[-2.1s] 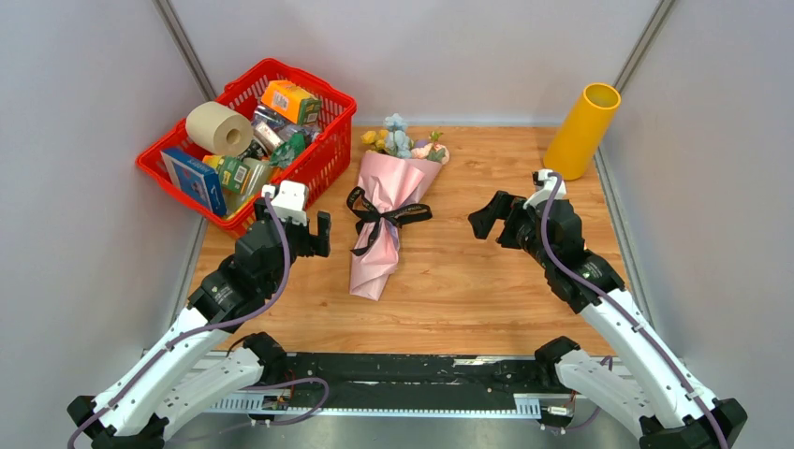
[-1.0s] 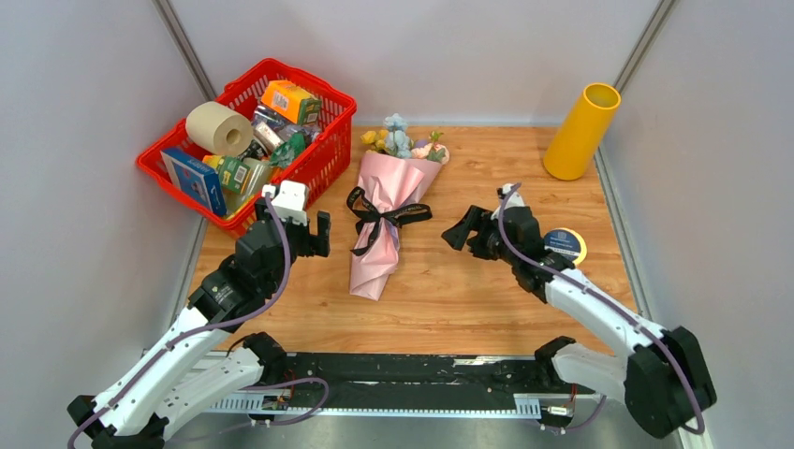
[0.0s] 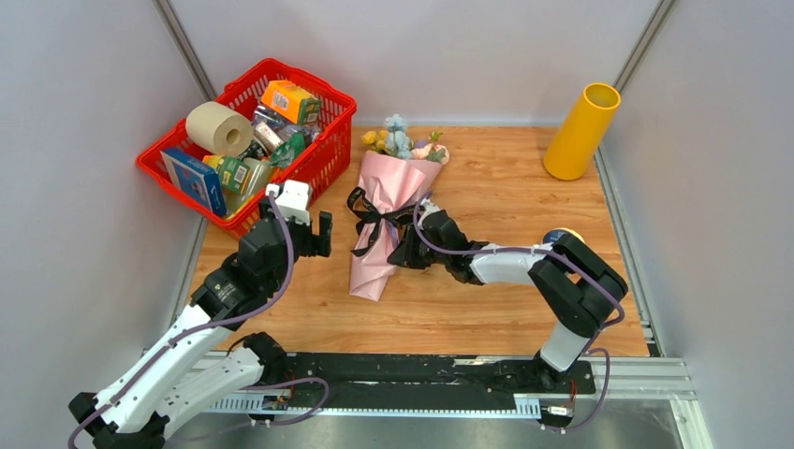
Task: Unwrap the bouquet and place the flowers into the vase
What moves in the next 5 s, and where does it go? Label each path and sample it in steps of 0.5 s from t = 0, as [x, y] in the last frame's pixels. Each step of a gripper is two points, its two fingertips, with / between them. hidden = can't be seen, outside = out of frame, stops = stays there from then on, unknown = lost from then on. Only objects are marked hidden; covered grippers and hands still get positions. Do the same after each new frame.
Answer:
flower bouquet in pink paper: [393, 198] [403, 222] [408, 234] [408, 234] [408, 234] [408, 234] [408, 234] [406, 241] stops
black ribbon: [381, 217] [394, 244] [402, 259] [401, 259] [400, 259] [397, 259] [396, 260] [394, 263] [394, 263] [398, 259] [405, 258]
robot's left gripper: [295, 213]/[330, 222] [324, 224]/[354, 231] [353, 266]/[377, 270] [369, 280]/[387, 281] [372, 282]/[386, 282] [363, 278]/[378, 277] [362, 281]/[377, 279] [367, 282]/[382, 280] [378, 288]/[386, 288] [382, 285]/[382, 285] [378, 283]/[378, 283]
robot's right gripper: [388, 260]/[391, 260] [414, 284]/[414, 284] [424, 297]/[432, 297] [427, 256]/[438, 254] [419, 255]/[429, 252] [398, 275]/[410, 274] [394, 275]/[402, 274] [396, 268]/[396, 268] [397, 267]/[397, 267] [404, 259]/[404, 259] [432, 242]/[432, 242]

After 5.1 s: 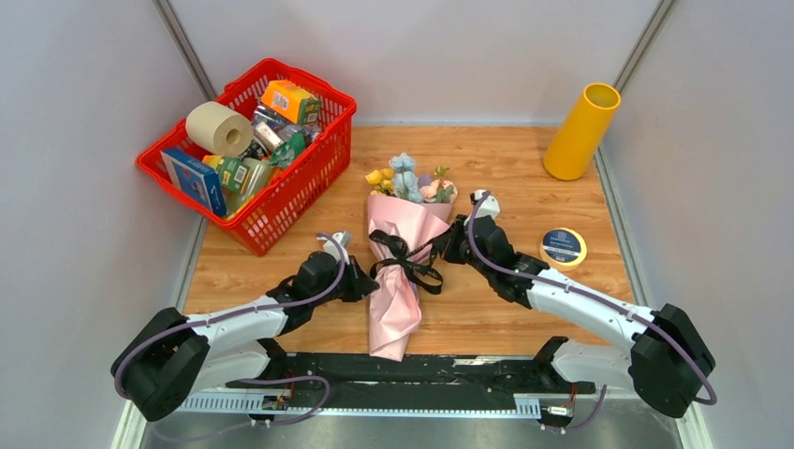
black ribbon: [406, 258] [414, 248] [431, 236] [438, 230] [432, 236] [427, 241] [424, 243] [423, 245] [414, 246] [405, 247] [398, 249]
robot's left gripper: [377, 284]/[377, 284] [374, 284]/[374, 284] [372, 285]/[372, 285] [372, 284]/[372, 284] [373, 285]/[373, 285] [365, 272]/[377, 270] [361, 270]/[376, 269] [372, 259]/[388, 261] [385, 264]/[385, 264] [358, 255]/[358, 255] [275, 224]/[275, 224]
robot's right gripper: [435, 240]/[435, 240] [475, 219]/[475, 219] [529, 179]/[529, 179] [538, 148]/[538, 148] [459, 202]/[477, 206] [400, 261]/[416, 253] [404, 263]/[406, 262] [401, 234]/[401, 234] [404, 229]/[404, 229] [420, 232]/[420, 232] [428, 226]/[428, 226]

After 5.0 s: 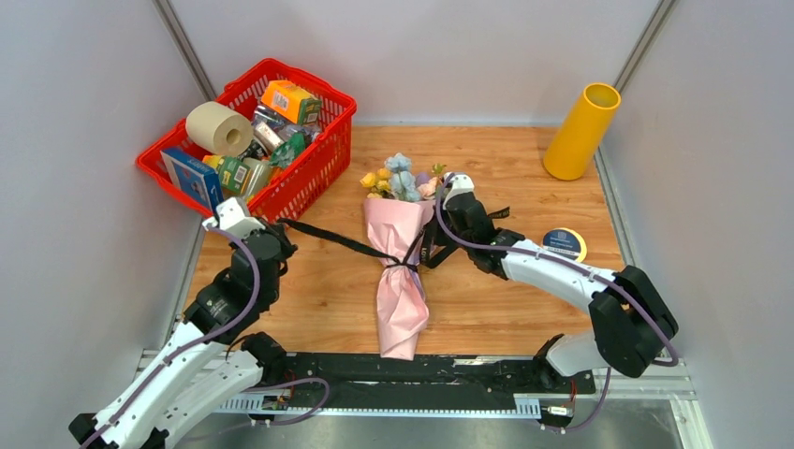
robot's left gripper: [280, 224]/[280, 224] [284, 238]/[305, 230] [360, 281]/[377, 280] [373, 293]/[389, 292] [385, 292]/[386, 292] stops
robot's right gripper: [428, 226]/[428, 226] [423, 217]/[436, 216] [412, 255]/[418, 250] [406, 263]/[411, 258] [399, 268]/[406, 259] [401, 263]/[403, 262] [404, 243]/[405, 243] [406, 261]/[409, 257] [408, 268]/[412, 262] [407, 270]/[410, 266] [405, 269]/[406, 267]

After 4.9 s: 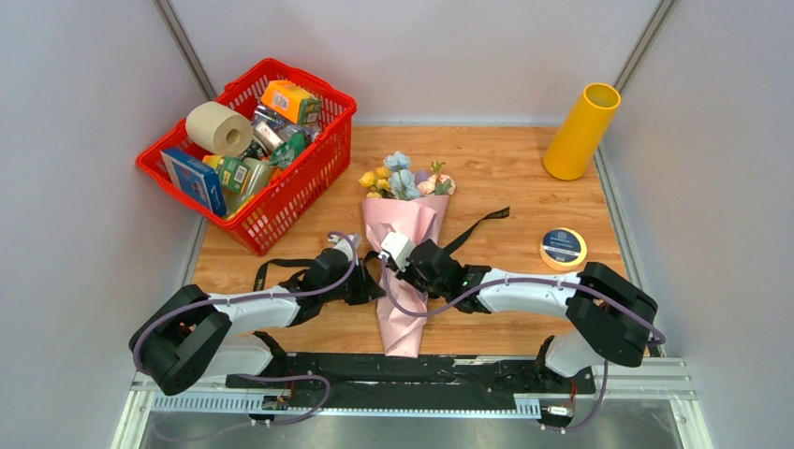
black ribbon: [393, 262] [394, 260] [394, 256] [408, 247] [422, 234] [435, 221] [443, 215] [440, 226] [436, 248] [435, 250] [425, 248]
robot's left gripper: [384, 292]/[384, 292] [382, 291]/[382, 291] [381, 291]/[381, 291] [381, 288]/[381, 288] [377, 289]/[377, 289] [375, 286]/[375, 286] [376, 282]/[376, 282] [373, 287]/[373, 287] [374, 287]/[374, 287] [366, 267]/[386, 270] [373, 259]/[393, 269]
robot's right gripper: [404, 271]/[407, 266] [411, 258]/[411, 258] [424, 244]/[424, 244] [462, 220]/[462, 220] [487, 186]/[487, 186] [516, 145]/[516, 145] [536, 127]/[536, 127] [482, 196]/[483, 196] [440, 228]/[461, 228] [430, 229]/[452, 227] [439, 239]/[459, 236]

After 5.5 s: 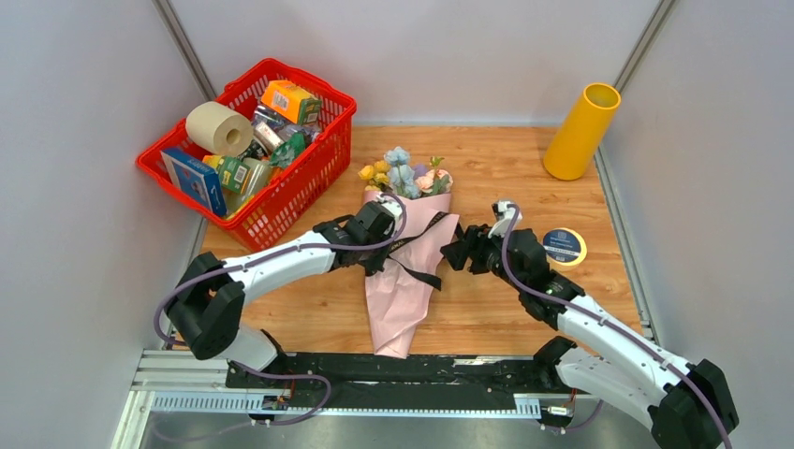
flower bouquet in pink paper: [406, 244] [406, 244] [406, 244] [404, 244] [400, 249] [386, 255] [371, 257] stops
black ribbon: [414, 246] [395, 231] [381, 228] [372, 203] [361, 181] [347, 180] [337, 185] [335, 188] [404, 163] [480, 134] [502, 125]
robot's left gripper: [381, 261]/[381, 261] [375, 235]/[375, 235] [374, 226]/[374, 226] [347, 147]/[347, 147] [274, 66]/[274, 66] [276, 91]/[276, 91] [280, 96]/[280, 96] [283, 103]/[283, 103] [313, 188]/[313, 188] [346, 220]/[366, 224] [335, 216]/[359, 223]
robot's right gripper: [441, 250]/[460, 248] [431, 262]/[450, 262] [427, 263]/[445, 264] [427, 264]/[444, 265] [419, 217]/[442, 210] [373, 193]/[391, 178] [383, 224]/[399, 201] [381, 245]/[389, 228] [426, 136]/[426, 136] outside outside

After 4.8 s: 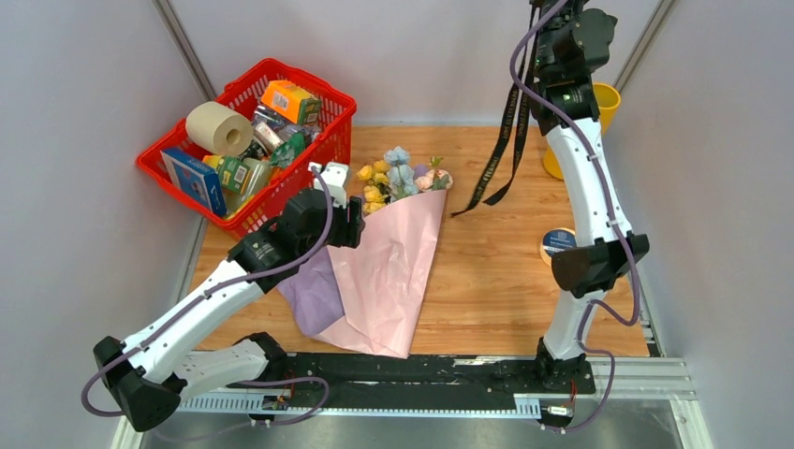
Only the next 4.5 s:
black ribbon: [510, 124] [494, 126] [478, 130] [476, 135] stops
robot's left gripper: [341, 217]/[364, 223] [329, 217]/[353, 225] [325, 216]/[349, 224] [323, 216]/[347, 223] [322, 216]/[346, 224] [320, 216]/[344, 223] [317, 216]/[342, 223] [327, 222]/[351, 228] [332, 260]/[355, 262] [341, 269]/[349, 269]
robot's right gripper: outside outside [479, 80]/[492, 81] [473, 153]/[498, 157] [478, 159]/[503, 168] [470, 139]/[489, 150] [460, 133]/[480, 143] [449, 157]/[471, 164] [432, 221]/[450, 228] [433, 220]/[436, 221]

